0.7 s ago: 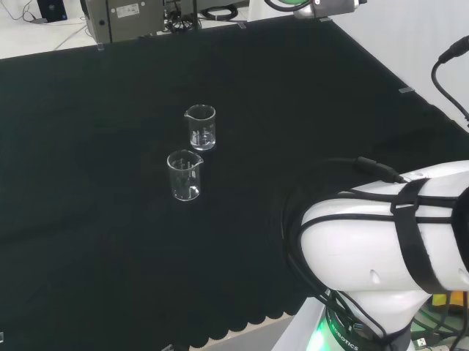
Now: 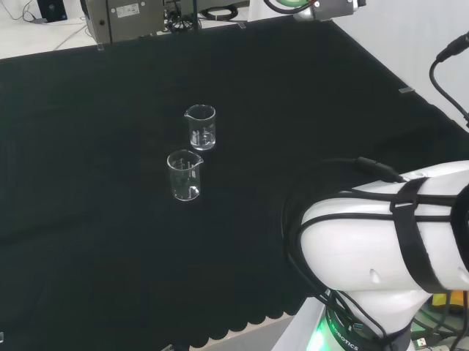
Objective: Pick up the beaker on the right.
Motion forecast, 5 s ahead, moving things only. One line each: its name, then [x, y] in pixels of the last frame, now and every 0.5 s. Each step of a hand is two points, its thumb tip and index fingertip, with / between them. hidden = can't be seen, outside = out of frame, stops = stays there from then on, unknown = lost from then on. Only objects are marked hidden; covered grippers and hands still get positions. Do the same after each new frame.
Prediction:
white five-fingered robot hand: outside outside outside outside outside outside [252, 87]/[253, 52] [238, 102]/[236, 68] [228, 106]/[227, 72] [220, 113]/[218, 80] [213, 119]/[210, 85]

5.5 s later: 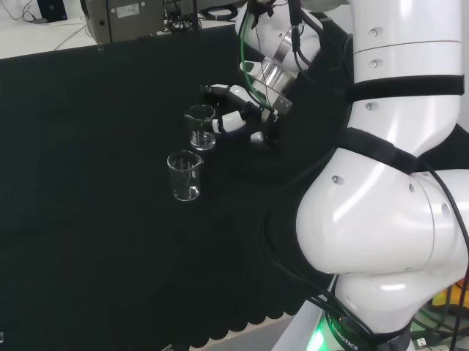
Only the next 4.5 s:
clear glass beaker: [202, 127] [202, 127] [202, 127] [202, 127] [202, 127] [202, 127] [201, 128] [202, 128] [208, 117] [215, 109]
white five-fingered robot hand: [206, 124]/[203, 90] [202, 128]/[199, 94] [199, 131]/[196, 98] [197, 132]/[194, 98] [195, 132]/[191, 100] [193, 133]/[189, 103] [191, 134]/[188, 108] [190, 135]/[193, 110] [196, 127]/[198, 98] [206, 123]/[203, 90]

